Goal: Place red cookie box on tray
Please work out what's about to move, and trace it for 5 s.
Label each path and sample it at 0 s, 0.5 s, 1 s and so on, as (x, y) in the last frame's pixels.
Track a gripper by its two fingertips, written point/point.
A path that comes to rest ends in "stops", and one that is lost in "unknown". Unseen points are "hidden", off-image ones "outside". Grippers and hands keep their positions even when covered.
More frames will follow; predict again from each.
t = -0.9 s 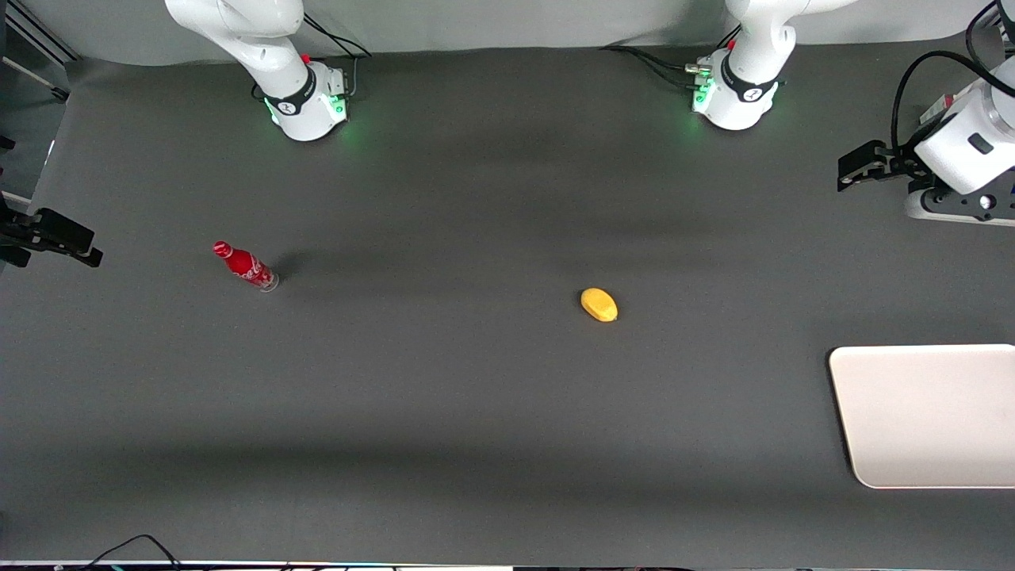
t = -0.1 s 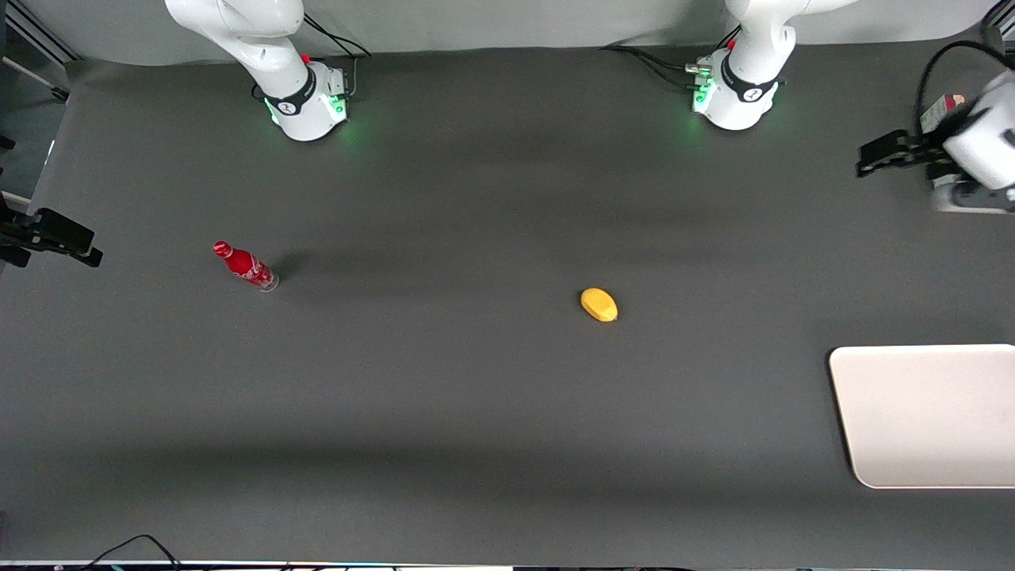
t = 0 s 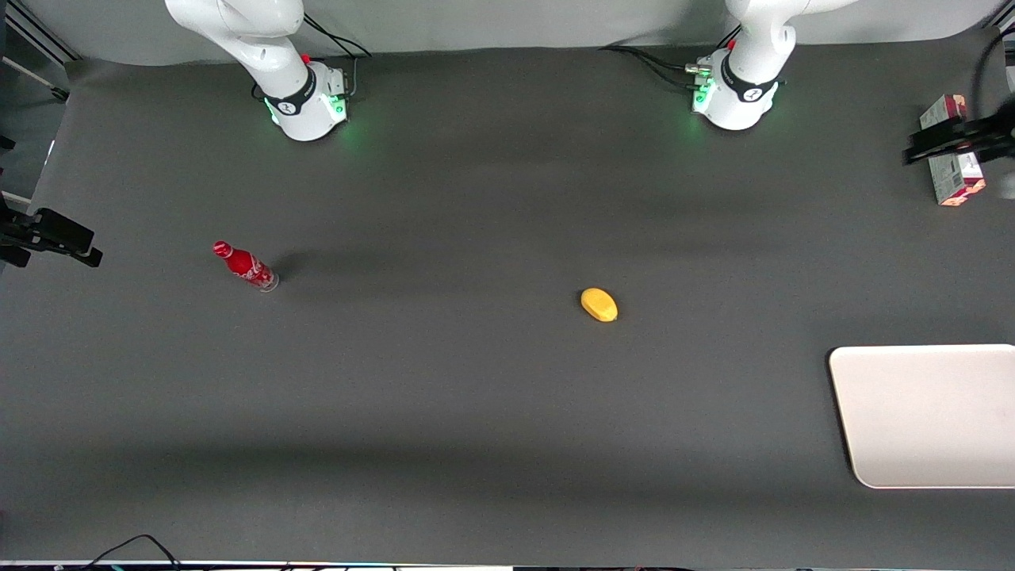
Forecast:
red cookie box: (952, 151) (952, 151) (952, 151) (952, 151) (952, 151) (952, 151) (952, 151) (955, 151) (981, 159) (1013, 170) hidden
right gripper: (906, 160)/(912, 140) outside outside (966, 116)/(971, 105) (946, 123)/(957, 109) (936, 131)/(955, 120) (929, 138)/(956, 132) (937, 139)/(959, 137) (971, 147)/(988, 144) outside outside

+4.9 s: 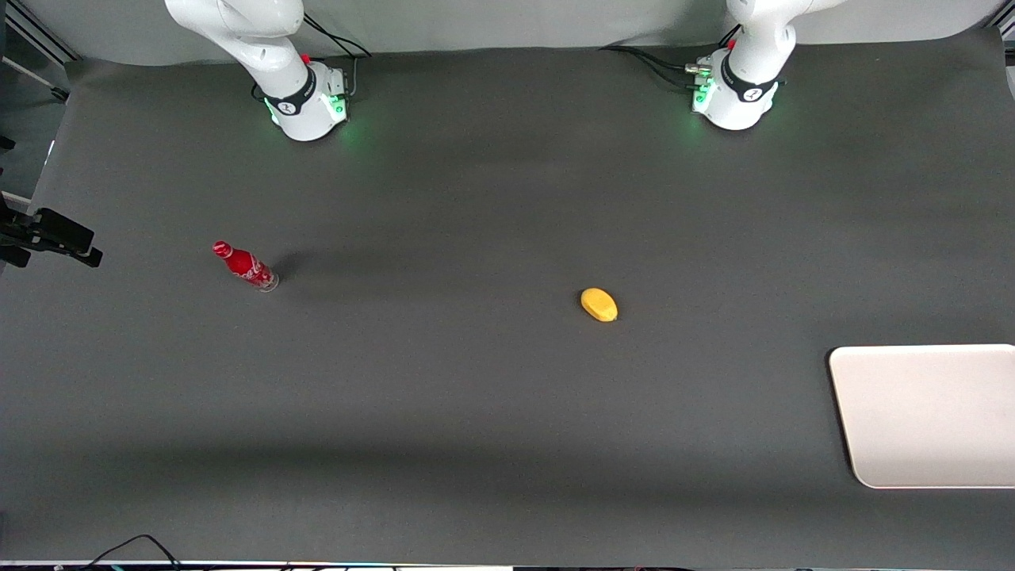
red cookie box: hidden hidden hidden hidden (1013, 381) (1013, 385) (1013, 390) (1013, 396) stops

